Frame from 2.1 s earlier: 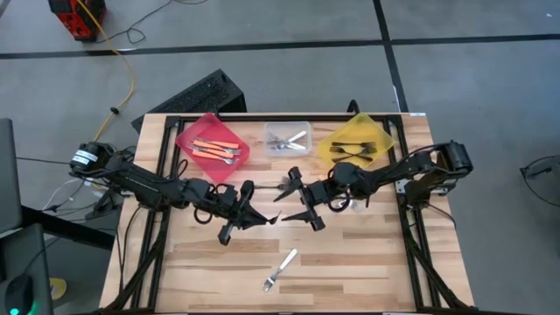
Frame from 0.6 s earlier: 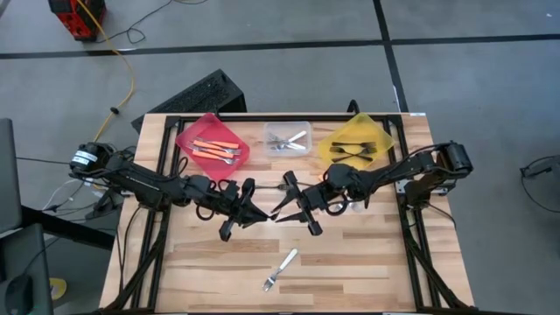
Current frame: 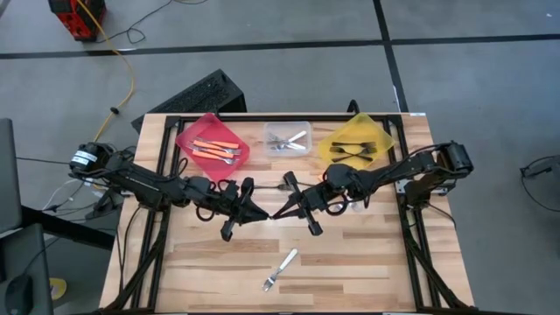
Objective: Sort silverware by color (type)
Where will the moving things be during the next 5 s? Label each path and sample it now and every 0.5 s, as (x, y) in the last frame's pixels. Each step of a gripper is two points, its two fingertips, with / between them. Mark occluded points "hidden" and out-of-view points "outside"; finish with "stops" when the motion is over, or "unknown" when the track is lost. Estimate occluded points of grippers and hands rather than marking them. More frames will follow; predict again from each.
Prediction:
black fork: (263, 218) (262, 218) (262, 218) (263, 188) (271, 162) (287, 144) (314, 130) (323, 126) stops
robot's left gripper: (269, 214)/(269, 215) (271, 207)/(268, 219) (258, 190)/(257, 202) (238, 168)/(241, 177) (237, 169)/(241, 178) (236, 168)/(240, 178) (233, 169)/(236, 180) (236, 176)/(237, 188) (233, 172)/(237, 182) (235, 172)/(238, 182) (238, 172)/(242, 182)
robot's right gripper: (274, 218)/(274, 217) (274, 218)/(273, 217) (273, 218)/(273, 218) (267, 191)/(267, 191) (274, 163)/(275, 162) (288, 150)/(288, 150) (312, 129)/(313, 129) (321, 129)/(321, 129) stops

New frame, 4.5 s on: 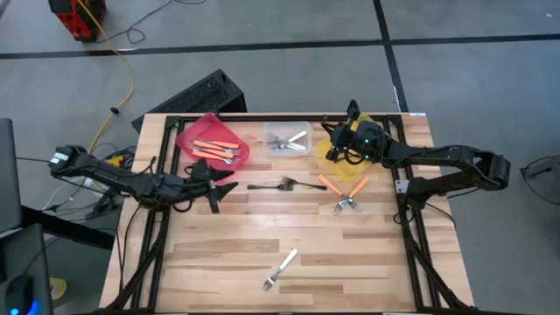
black fork: (324, 124) (323, 124) (323, 124) (323, 124) (323, 124) (323, 124) (330, 125) (341, 132) (353, 141) (360, 145) (357, 145)
robot's left gripper: (235, 172)/(238, 182) (238, 172)/(242, 182) (243, 174)/(246, 184) (248, 177)/(252, 187) (249, 176)/(252, 186) (248, 179)/(251, 190) (248, 185)/(249, 196) (243, 184)/(244, 196) (234, 179)/(234, 192) stops
robot's right gripper: (322, 125)/(322, 124) (321, 126)/(321, 126) (321, 126)/(321, 126) (321, 126)/(321, 125) (321, 126)/(321, 125) (319, 126)/(320, 125) (327, 128)/(327, 127) (339, 137)/(339, 137) (346, 144)/(346, 144) (354, 148)/(354, 148) (355, 146)/(356, 145)

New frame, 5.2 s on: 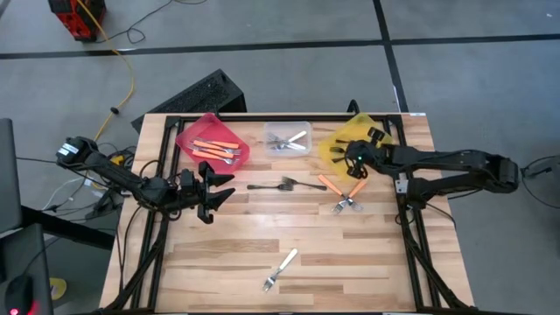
robot's left gripper: (234, 177)/(235, 189) (234, 177)/(235, 189) (234, 177)/(235, 189) (234, 177)/(235, 189) (234, 177)/(235, 189) (235, 179)/(235, 191) (242, 192)/(241, 203) (244, 189)/(246, 202) (247, 192)/(250, 205) (267, 201)/(271, 215) (272, 201)/(275, 215)
robot's right gripper: (355, 147)/(355, 147) (353, 149)/(353, 149) (351, 153)/(352, 152) (351, 152)/(353, 149) (344, 149)/(348, 140) (325, 155)/(328, 145) (322, 184)/(322, 173) (325, 195)/(324, 182) stops

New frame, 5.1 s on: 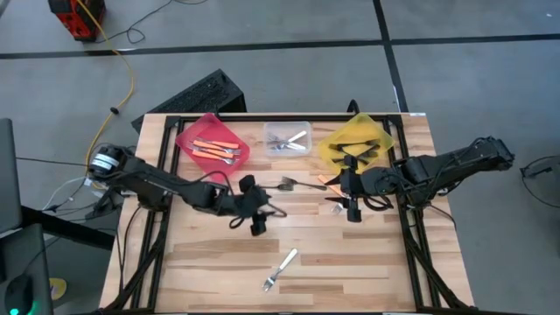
robot's left gripper: (272, 197)/(275, 211) (272, 182)/(277, 194) (273, 186)/(276, 198) (273, 179)/(275, 192) (276, 182)/(277, 195) (276, 178)/(278, 190) (275, 179)/(277, 191) (277, 182)/(278, 194) (278, 189)/(278, 193) (279, 190)/(279, 190) (277, 188)/(277, 188)

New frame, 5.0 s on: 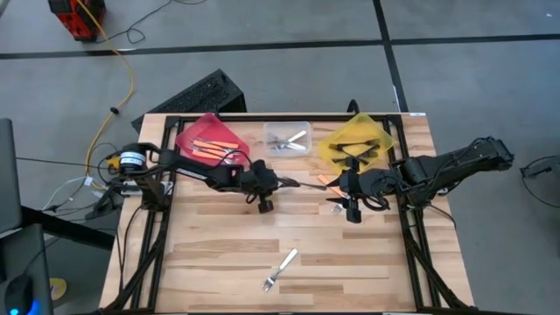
black fork: (270, 183) (272, 186) (272, 188) (271, 190) (270, 192) (251, 192) (241, 188) (250, 189) (258, 193) (264, 202) (270, 205)
robot's left gripper: (277, 188)/(277, 188) (280, 189)/(280, 189) (275, 184)/(275, 184) (269, 181)/(269, 181) (271, 192)/(271, 192) (257, 191)/(257, 191) (246, 188)/(246, 188) (256, 187)/(256, 187) (262, 195)/(262, 195) (269, 204)/(269, 204) (275, 208)/(275, 208)
robot's right gripper: (328, 200)/(328, 186) (328, 199)/(328, 186) (327, 199)/(328, 186) (323, 198)/(323, 184) (317, 200)/(317, 186) (314, 195)/(313, 181) (312, 184)/(310, 170) (314, 187)/(312, 174) (290, 195)/(289, 178) (281, 199)/(279, 179) (280, 207)/(276, 186)

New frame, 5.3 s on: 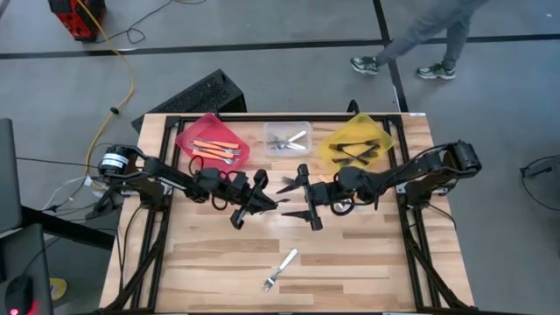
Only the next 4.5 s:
black fork: (274, 205) (275, 205) (277, 206) (279, 206) (281, 204) (291, 192) (313, 167) (324, 159) (333, 155) (341, 151)
robot's left gripper: (277, 207)/(277, 207) (278, 206)/(277, 206) (284, 209)/(284, 209) (284, 209)/(284, 209) (287, 205)/(286, 207) (288, 198)/(284, 208) (276, 185)/(275, 195) (263, 178)/(263, 189) (260, 183)/(260, 195) (260, 178)/(261, 190)
robot's right gripper: (281, 214)/(277, 193) (282, 214)/(277, 192) (282, 213)/(277, 193) (279, 203)/(279, 203) (278, 201)/(278, 201) (280, 196)/(280, 195) (306, 165)/(307, 165) (334, 139)/(334, 139) (344, 141)/(344, 141) (347, 144)/(347, 144)

